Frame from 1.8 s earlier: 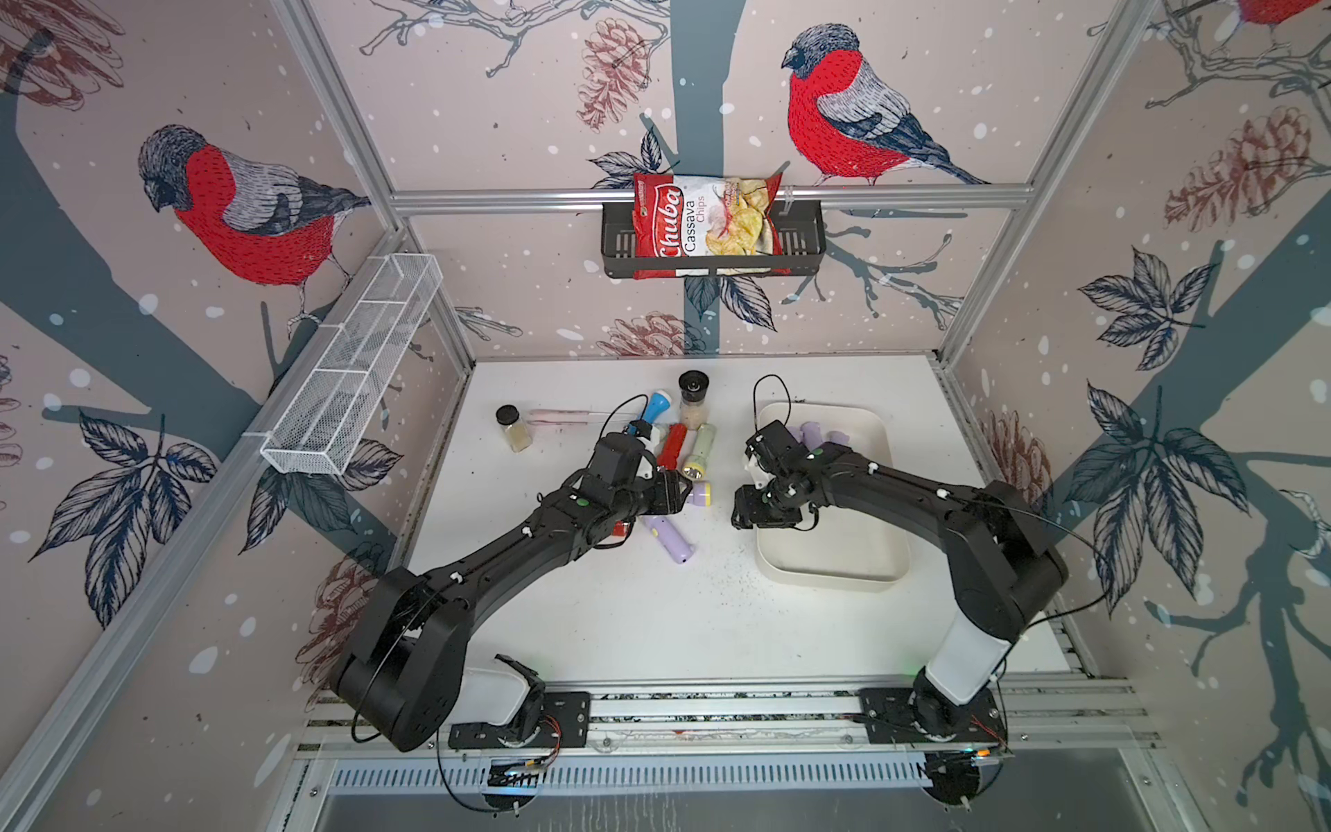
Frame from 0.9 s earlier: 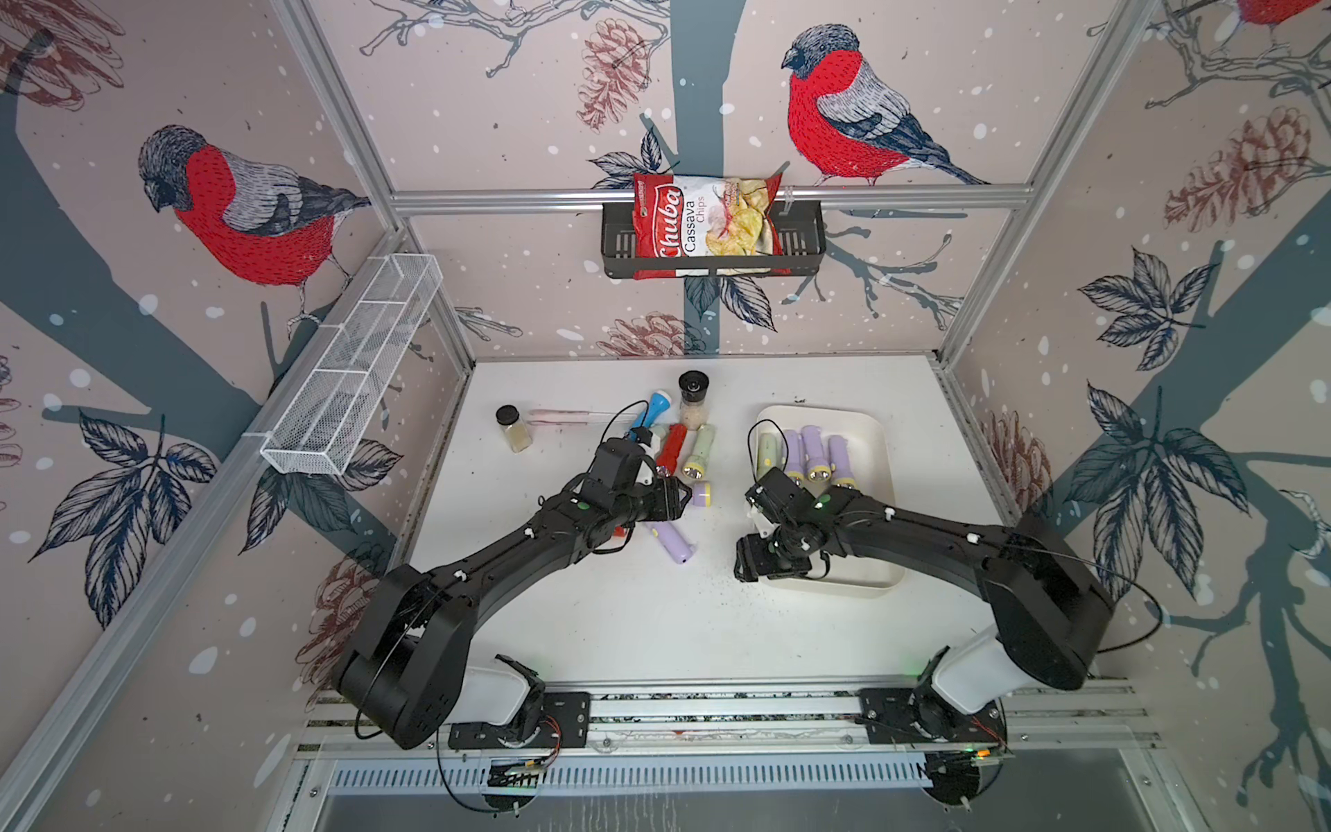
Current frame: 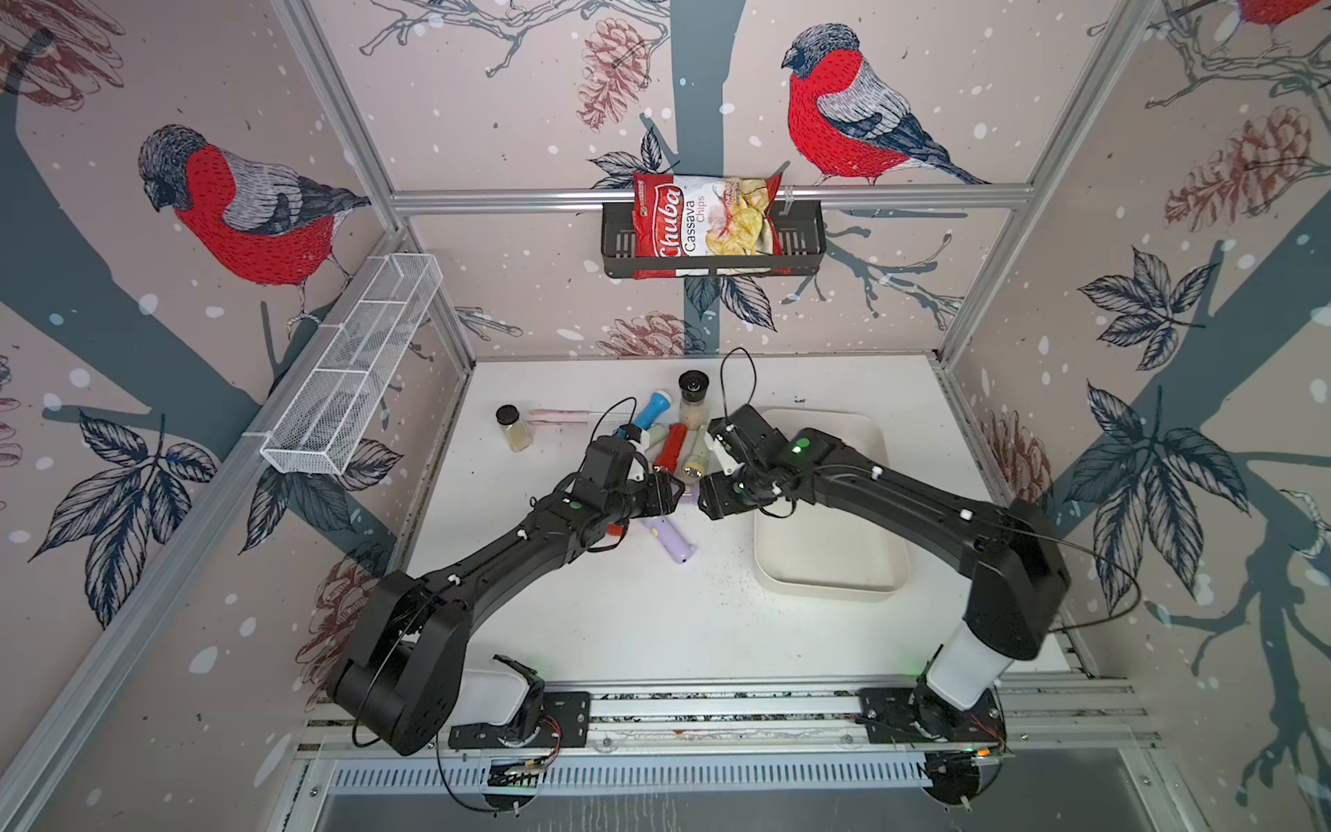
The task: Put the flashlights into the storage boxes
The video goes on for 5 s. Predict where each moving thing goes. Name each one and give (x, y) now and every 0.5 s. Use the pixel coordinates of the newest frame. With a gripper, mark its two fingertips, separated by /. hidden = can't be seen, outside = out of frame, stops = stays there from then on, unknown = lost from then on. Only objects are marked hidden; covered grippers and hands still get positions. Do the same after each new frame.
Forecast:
purple flashlight: (688, 495) (688, 495) (688, 495) (688, 495) (693, 491) (701, 485) (777, 470) (848, 468) (854, 465) (845, 456) (841, 449)
robot's left gripper: (657, 490)/(683, 487) (612, 493)/(638, 485) (591, 497)/(615, 485) (591, 499)/(615, 487) (595, 500)/(619, 489) (622, 490)/(646, 484) (669, 473)/(694, 471) (723, 458)/(749, 460) (733, 450)/(758, 452) (726, 449)/(751, 451) (710, 447)/(735, 447)
robot's right gripper: (700, 506)/(731, 498) (662, 489)/(688, 472) (659, 493)/(680, 472) (663, 503)/(680, 483) (666, 496)/(677, 484) (676, 477)/(691, 468) (751, 453)/(767, 451) (838, 450)/(855, 454) (840, 451)/(858, 455) (831, 446)/(848, 449) (826, 437)/(843, 439)

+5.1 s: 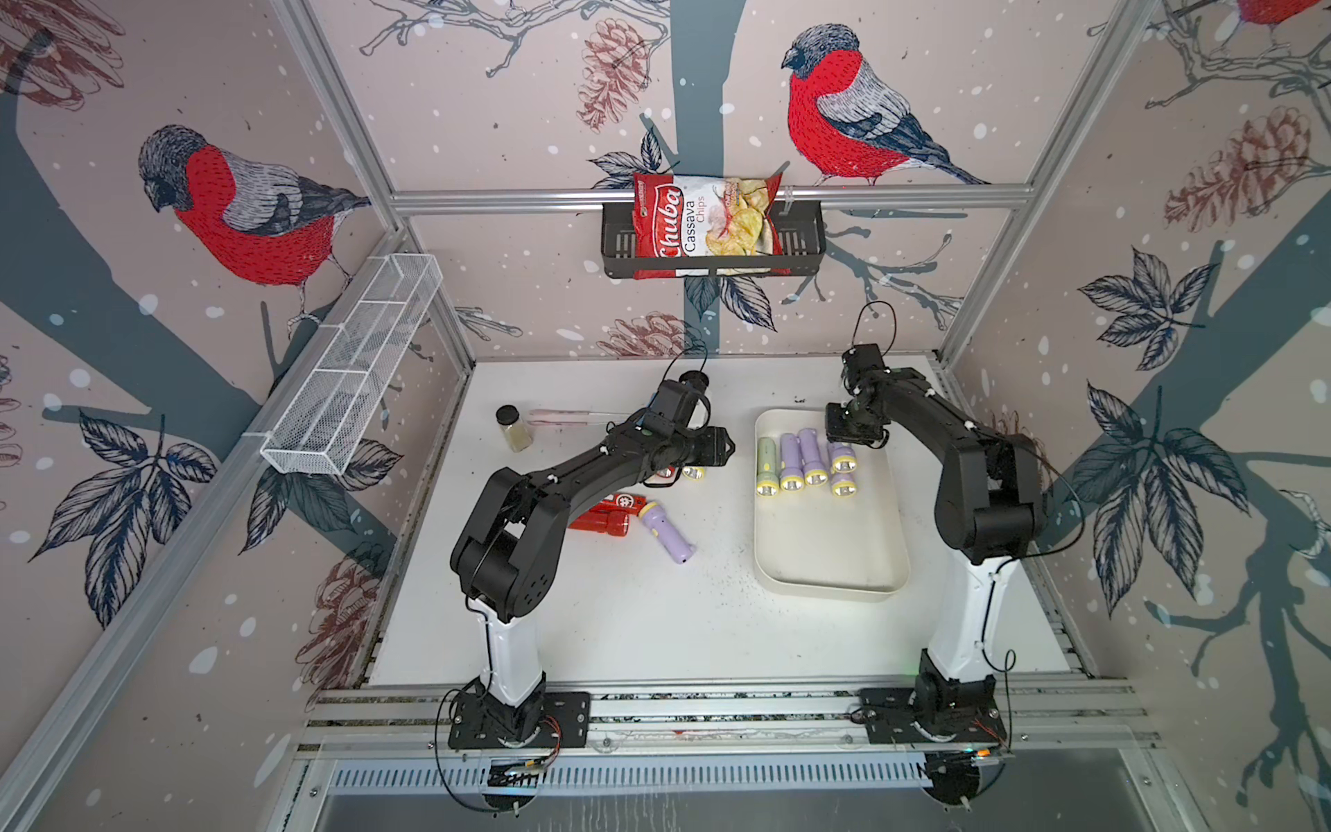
purple flashlight: (840, 447) (856, 453) (863, 464) (863, 464) hidden hidden hidden hidden (859, 456) stops
robot's left gripper: (709, 448)/(734, 448) (708, 449)/(733, 449) (705, 449)/(730, 449) (702, 450)/(727, 450) (698, 456)/(723, 456) (697, 456)/(723, 455) (691, 458)/(717, 458) (659, 486)/(686, 484) (592, 508)/(618, 498) (577, 517)/(601, 504) (576, 518)/(601, 505)
robot's right gripper: (829, 437)/(846, 438) (847, 445)/(864, 446) (844, 449)/(871, 451) (841, 445)/(871, 449) (836, 484)/(864, 490) (834, 474)/(861, 479) (818, 458)/(847, 461) (730, 483)/(760, 480) (660, 522)/(688, 513) (656, 545)/(681, 534) (665, 555)/(682, 547)

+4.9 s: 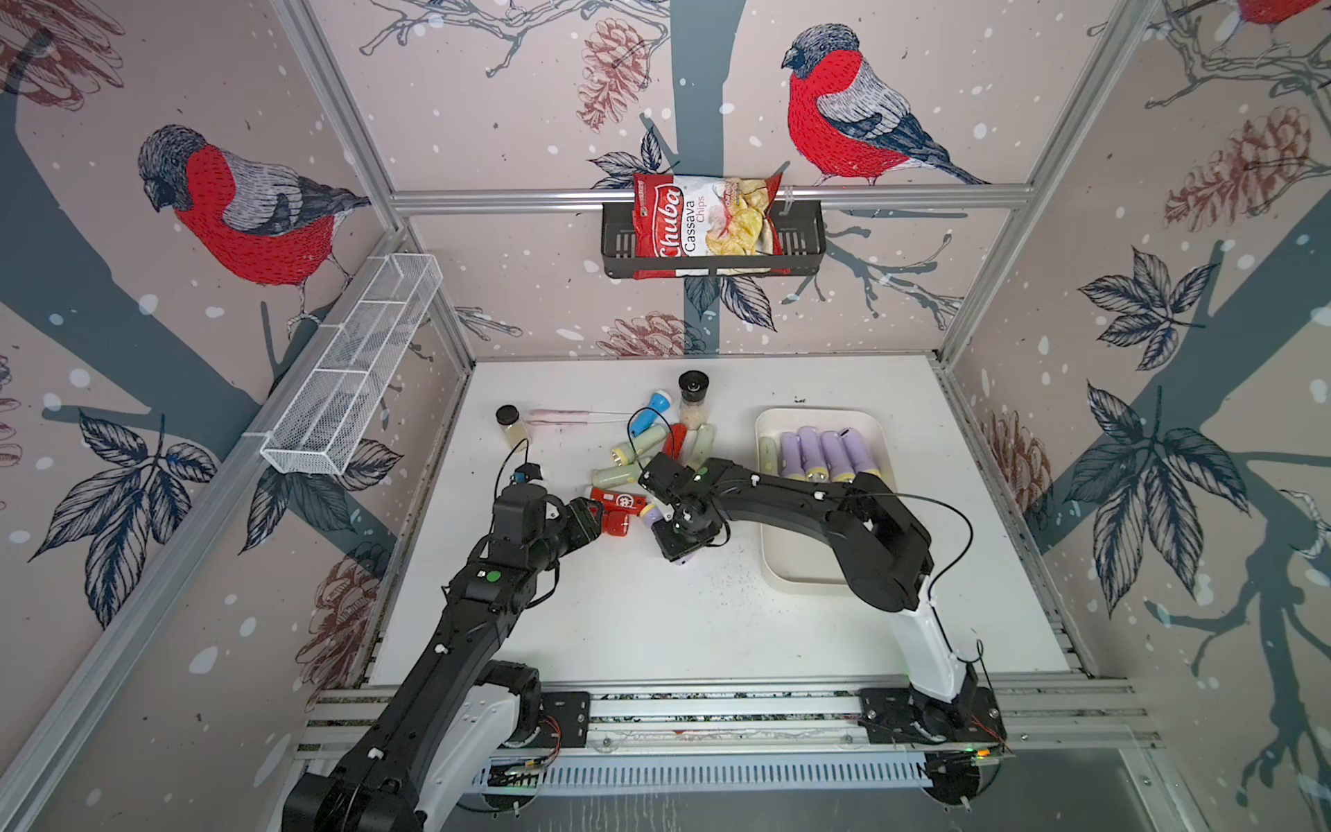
purple flashlight: (665, 532) (684, 514) (769, 478) (813, 515) (780, 532) stops
robot's left gripper: (576, 518)/(600, 505) (597, 508)/(621, 499) (675, 492)/(700, 491) (716, 494)/(741, 496) (717, 493)/(742, 495) (716, 491)/(742, 493) (713, 487)/(738, 488) (651, 466)/(679, 467) (621, 471)/(646, 494) (576, 497)/(591, 528) (574, 507)/(585, 536)
robot's right gripper: (664, 555)/(682, 546) (679, 538)/(696, 533) (772, 496)/(789, 498) (801, 530)/(817, 535) (769, 547)/(784, 552) (765, 545)/(783, 552) (766, 528)/(786, 535) (739, 501)/(761, 501) (716, 481)/(738, 475) (711, 478)/(733, 471) (724, 476)/(745, 469)

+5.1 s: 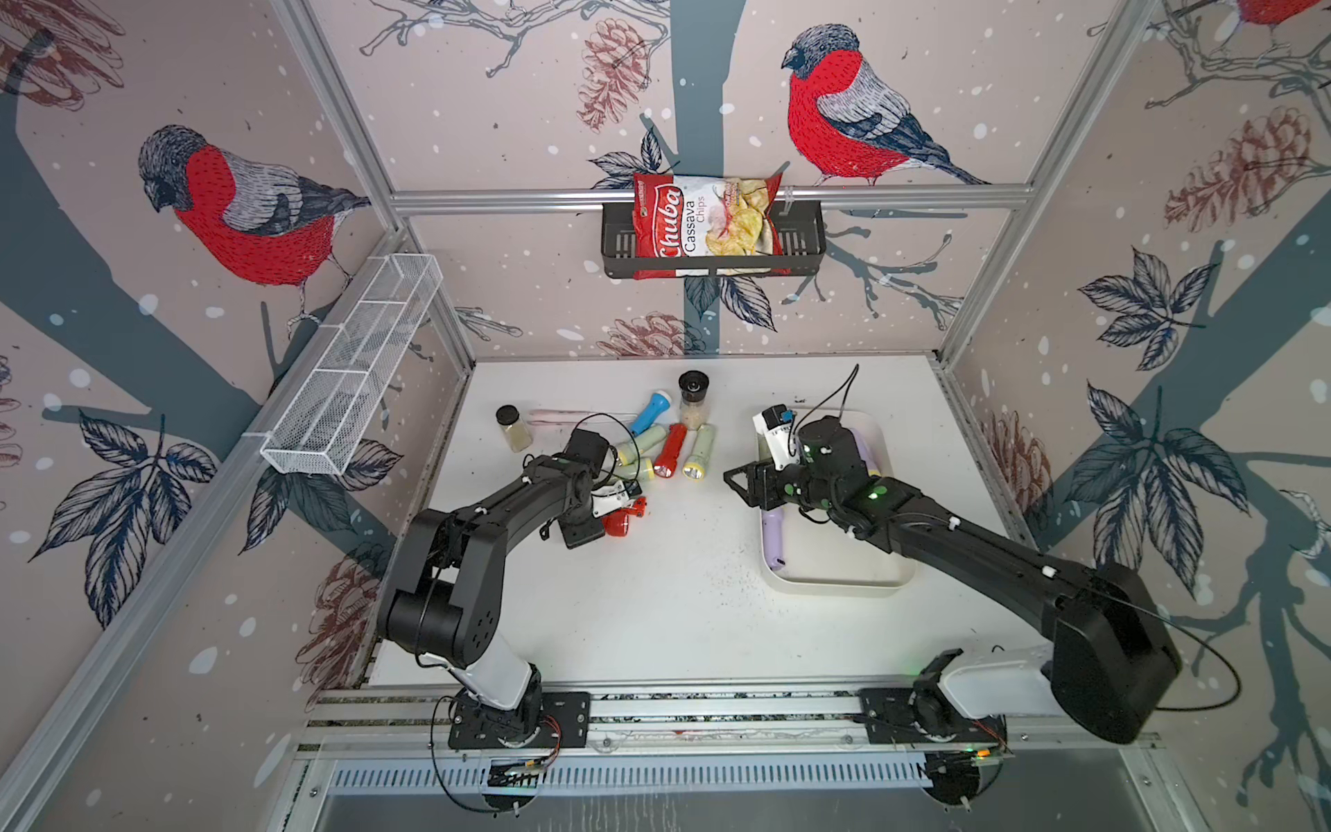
red flashlight: (599, 522) (599, 522) (596, 512) (635, 487) (668, 472) (676, 472) (674, 472) (701, 469) (765, 471) (822, 490) (811, 506)
robot's left gripper: (575, 509)/(585, 538) (579, 523)/(589, 548) (584, 517)/(592, 534) (624, 491)/(637, 505) (672, 479)/(683, 491) (678, 480)/(689, 490) (678, 482)/(688, 492) (669, 476)/(688, 492) (651, 467)/(681, 479) (678, 474)/(711, 490) (682, 473)/(714, 489)
robot's right gripper: (725, 476)/(747, 469) (730, 476)/(752, 469) (737, 473)/(758, 467) (735, 456)/(754, 447) (686, 456)/(703, 435) (662, 454)/(683, 440) (655, 465)/(670, 455) (679, 460)/(694, 454) (758, 448)/(774, 449) (813, 473)/(829, 479) (795, 489)/(812, 493)

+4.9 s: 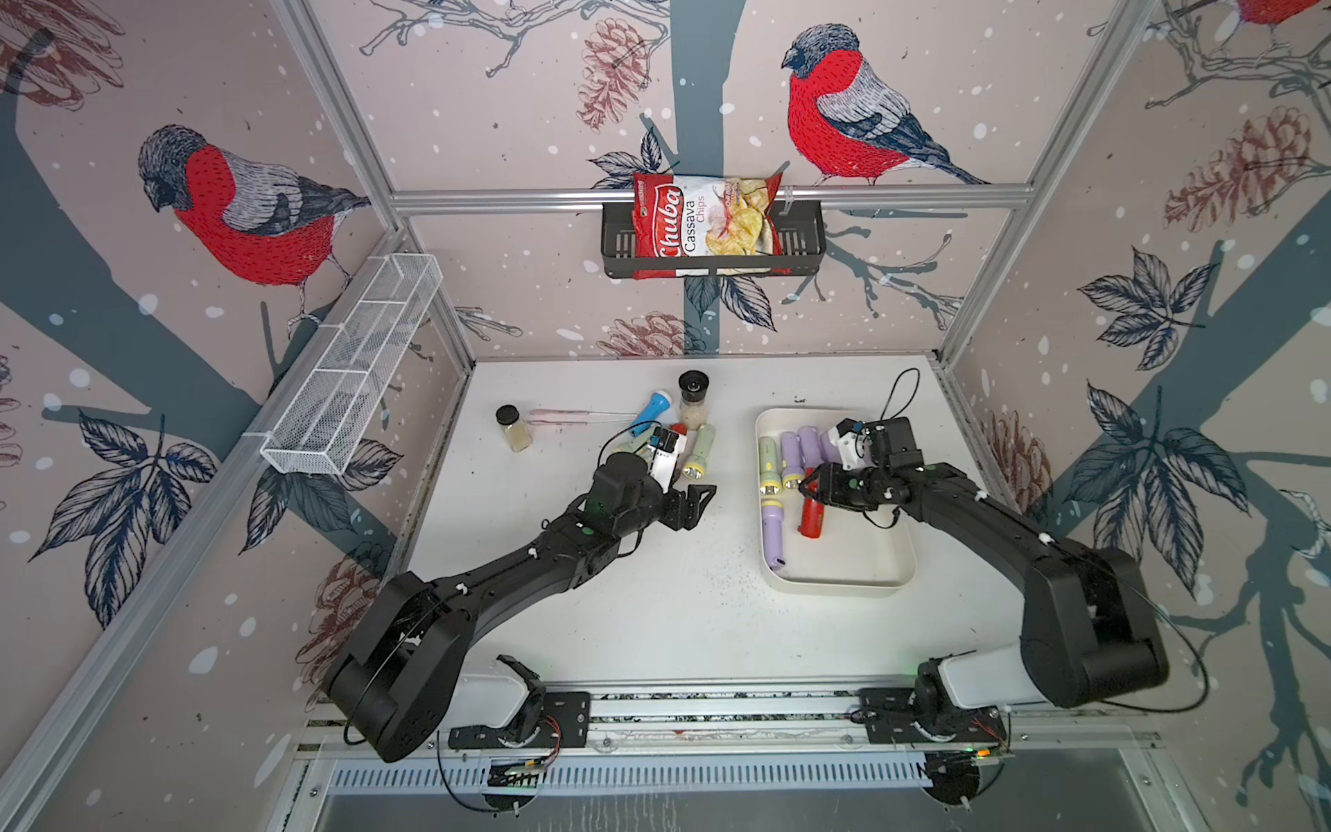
red flashlight: (813, 503) (801, 518) (794, 524) (796, 526) (793, 528) stops
robot's left gripper: (682, 473)/(714, 489) (681, 473)/(714, 489) (681, 473)/(714, 489) (680, 474)/(713, 491) (677, 477)/(710, 494) (675, 477)/(708, 493) (672, 477)/(706, 491) (636, 469)/(672, 471) (599, 478)/(634, 469) (587, 486)/(621, 473) (549, 499)/(581, 481)
robot's right gripper: (801, 487)/(818, 491) (788, 503)/(805, 507) (781, 511)/(806, 519) (781, 522)/(807, 531) (784, 535)/(803, 541) (788, 547)/(805, 551) (784, 533)/(811, 538) (771, 488)/(799, 487) (741, 479)/(768, 472) (691, 492)/(717, 478) (629, 503)/(649, 475)

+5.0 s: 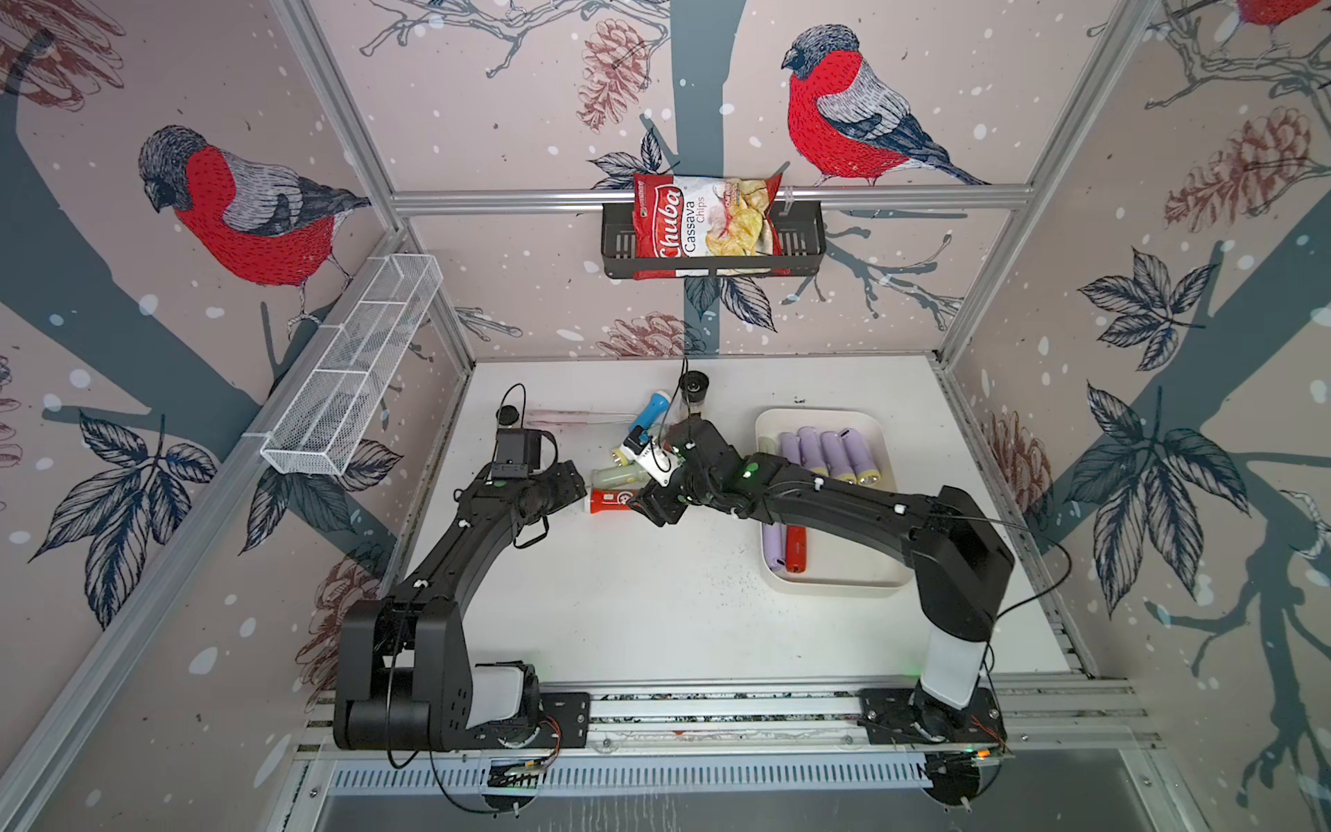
red flashlight with white rim: (618, 501) (618, 501) (618, 501) (618, 501) (618, 501) (629, 500) (685, 489) (764, 481) (812, 499) (826, 516) (819, 530)
robot's left gripper: (549, 499)/(581, 481) (538, 504)/(567, 484) (531, 501)/(561, 481) (529, 500)/(559, 479) (529, 498)/(559, 478) (539, 492)/(567, 473) (581, 481)/(610, 468) (658, 472)/(688, 466) (707, 475)/(737, 473) stops
robot's right gripper: (629, 503)/(649, 475) (610, 504)/(623, 472) (602, 510)/(610, 476) (606, 512)/(612, 480) (606, 515)/(609, 492) (619, 511)/(622, 494) (675, 502)/(684, 485) (772, 476)/(785, 470) (823, 494)/(836, 497) (812, 510)/(826, 515) (811, 528)/(831, 536)

